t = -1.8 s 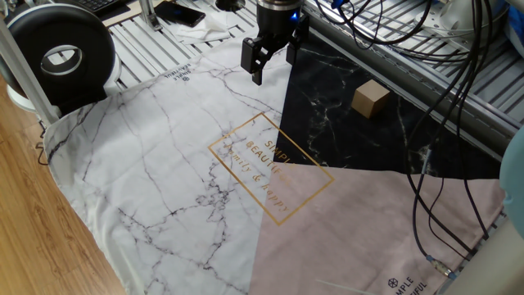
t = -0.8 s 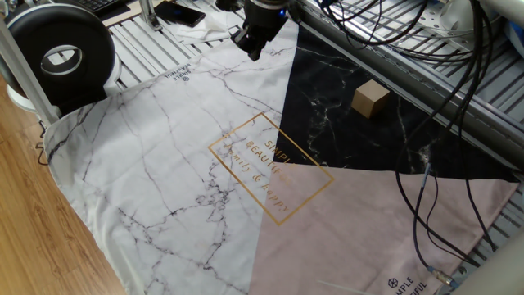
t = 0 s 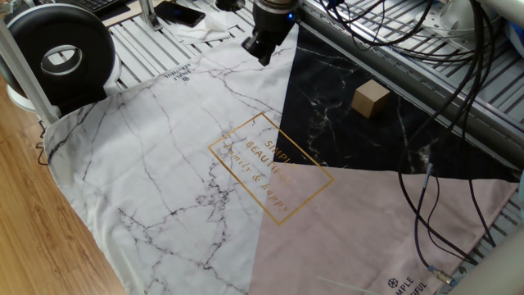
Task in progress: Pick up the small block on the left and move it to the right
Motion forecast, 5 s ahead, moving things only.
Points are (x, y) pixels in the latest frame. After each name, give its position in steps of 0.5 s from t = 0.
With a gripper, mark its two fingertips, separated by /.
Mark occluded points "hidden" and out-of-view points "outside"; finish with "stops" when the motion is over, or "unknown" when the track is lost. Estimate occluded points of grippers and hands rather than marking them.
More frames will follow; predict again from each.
gripper: (263, 63)/(264, 63) (269, 70)/(270, 69) (272, 70)/(272, 70) (273, 72)/(273, 72) (270, 73)/(270, 72) (268, 75)/(268, 75) (266, 79)/(266, 79) (272, 78)/(272, 78) (287, 71)/(297, 55) (316, 67)/(326, 53) (329, 73)/(345, 52)

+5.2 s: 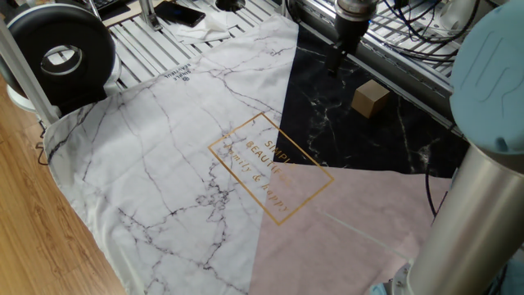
gripper: (331, 75)/(348, 55) (331, 74)/(349, 55) (330, 70)/(344, 48) (329, 68)/(343, 46) (340, 73)/(354, 52) (352, 82)/(369, 62) (347, 88)/(365, 68) (352, 90)/(371, 71) (350, 96)/(370, 78) (358, 98)/(364, 92) (365, 96)/(365, 96)

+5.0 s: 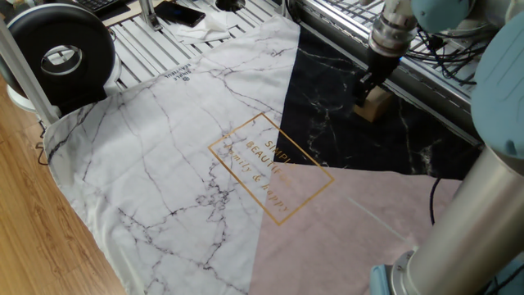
small wooden block: (373, 102) (366, 92) (327, 94) (306, 105) (295, 114) (270, 124) (250, 132) (213, 154) (212, 162) stops
gripper: (364, 99)/(364, 98) (360, 88)/(361, 88) (328, 87)/(328, 87) (298, 100)/(298, 100) (298, 103)/(299, 103) (288, 105)/(288, 105) (244, 127)/(245, 126) (207, 147)/(208, 147) (208, 156)/(208, 156) (202, 159)/(208, 156) (203, 160)/(210, 155)

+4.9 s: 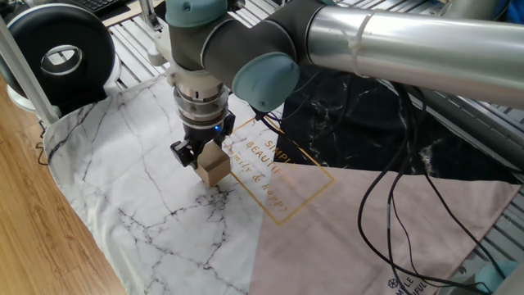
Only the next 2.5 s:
gripper: (203, 160)/(210, 156) (198, 162)/(214, 151) (187, 164)/(219, 143) (187, 166)/(219, 145) (192, 162)/(219, 143) (212, 145)/(213, 145)

